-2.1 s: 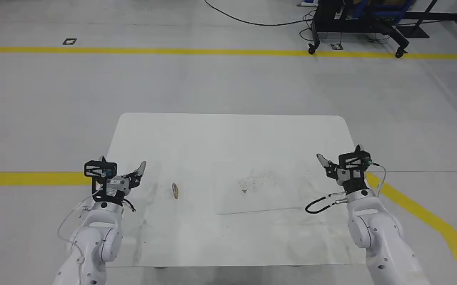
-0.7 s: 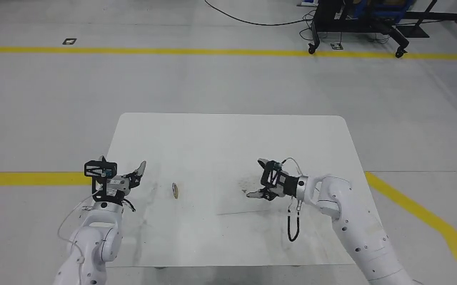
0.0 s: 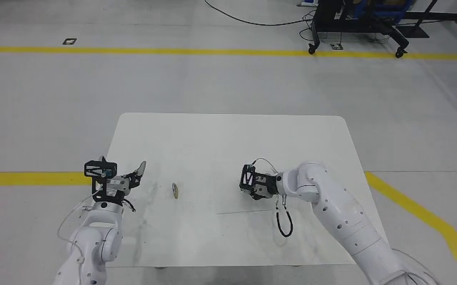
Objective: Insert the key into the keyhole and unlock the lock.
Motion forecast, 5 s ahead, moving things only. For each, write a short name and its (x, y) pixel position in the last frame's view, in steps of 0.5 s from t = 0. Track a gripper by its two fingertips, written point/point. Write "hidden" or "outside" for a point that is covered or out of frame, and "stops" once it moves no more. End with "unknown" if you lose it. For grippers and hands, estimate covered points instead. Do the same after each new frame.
small silver key: hidden (241, 185) (235, 178) (231, 168) (224, 164) (220, 158) (217, 166) (215, 173) (214, 173) (213, 172) (204, 161)
robot's left gripper: (102, 159)/(148, 164) (102, 159)/(148, 164) (102, 159)/(148, 164) (102, 159)/(148, 164) (136, 152)/(164, 153) (192, 166)/(184, 157) (195, 162)/(187, 163) (204, 171)/(204, 178) (212, 173)/(212, 175) (212, 173)/(212, 173) (202, 163)/(202, 163)
robot's right gripper: (241, 189)/(241, 189) (240, 184)/(240, 184) (237, 180)/(237, 180) (230, 163)/(230, 163) (224, 159)/(224, 159) (224, 152)/(224, 152) (219, 161)/(219, 161) (214, 171)/(214, 170) (213, 169)/(213, 169) (213, 168)/(213, 168) (219, 178)/(217, 164)

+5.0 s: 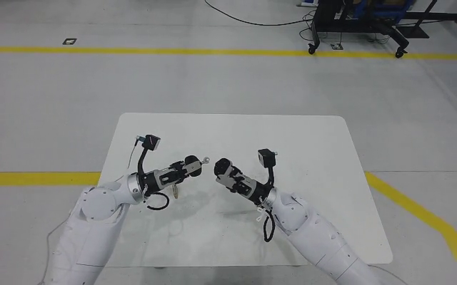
small silver key: (204, 161) (208, 175) (214, 195) (216, 196) (221, 194) (247, 182) (273, 170) stops
robot's left gripper: (202, 163)/(202, 163) (201, 172)/(201, 172) (211, 195)/(211, 196) (213, 197)/(213, 197) (213, 196)/(213, 197) (192, 171)/(197, 185) (146, 166)/(185, 188) (150, 183)/(189, 202) (166, 187)/(183, 192) (171, 186)/(183, 189) (176, 188)/(177, 188)
robot's right gripper: (219, 178)/(217, 164) (211, 194)/(217, 173) (222, 199)/(223, 188) (216, 198)/(217, 191) (217, 195)/(217, 195) (257, 173)/(257, 172) (276, 170)/(276, 170) stops

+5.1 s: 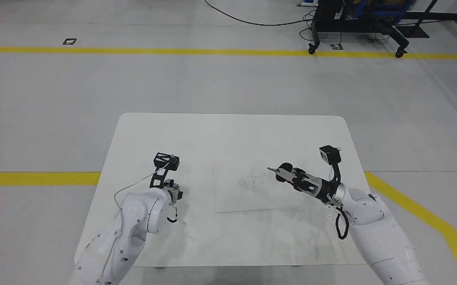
small silver key: (273, 170) (273, 170) (269, 168) (252, 162) (234, 156) (220, 152) (218, 159) (218, 162) (221, 160) (222, 160) (217, 160)
brass padlock: (176, 189) (184, 176) (192, 167) (197, 169) (202, 172) (205, 174) (199, 171) (197, 166) (203, 157) (208, 149) (212, 148)
robot's left gripper: (175, 188)/(176, 188) (174, 190)/(174, 190) (190, 155)/(190, 155) (195, 155)/(195, 155) (205, 166)/(205, 166) (208, 171)/(208, 171) (199, 164)/(199, 164) (202, 155)/(202, 155) (205, 148)/(205, 147) (213, 145)/(213, 144) (214, 142)/(214, 142)
robot's right gripper: (276, 170)/(276, 170) (276, 170)/(276, 170) (276, 170)/(276, 170) (271, 167)/(271, 167) (240, 145)/(240, 145) (219, 156)/(219, 156) (221, 163)/(221, 163) (223, 162)/(222, 162) (229, 162)/(229, 162) (223, 161)/(223, 162) (221, 159)/(221, 159)

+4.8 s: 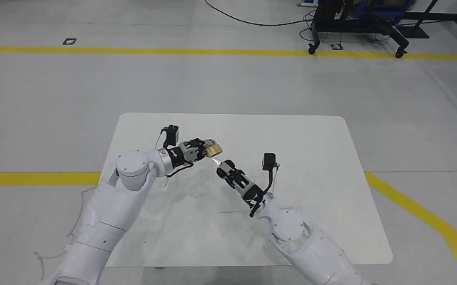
small silver key: (216, 162) (219, 158) (218, 157) (217, 156) (217, 154) (218, 152) (217, 150) (218, 150) (218, 153) stops
robot's right gripper: (220, 163)/(220, 163) (222, 157)/(223, 157) (222, 155)/(223, 156) (221, 155)/(221, 155) (215, 158)/(215, 158) (219, 148)/(220, 150) (221, 143)/(226, 158) (227, 146)/(218, 166) (222, 149)/(217, 159) (219, 154)/(219, 154) (218, 152)/(217, 153)

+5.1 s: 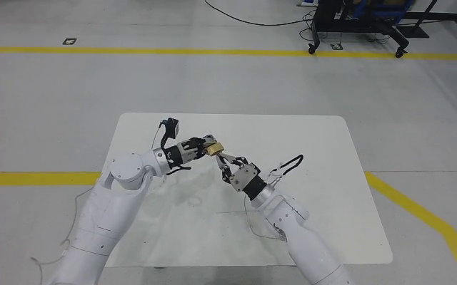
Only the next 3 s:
small silver key: (218, 154) (217, 156) (226, 167) (246, 185) (250, 178) stops
brass padlock: (214, 147) (212, 147) (223, 157) (241, 176) stops
robot's left gripper: (216, 141)/(216, 140) (213, 138)/(214, 138) (219, 141)/(219, 141) (240, 169)/(240, 169) (232, 174)/(244, 174) (217, 140)/(246, 137) (192, 109)/(222, 115)
robot's right gripper: (217, 152)/(217, 152) (225, 143)/(211, 162) (296, 129)/(274, 145) (310, 130)/(283, 144) stops

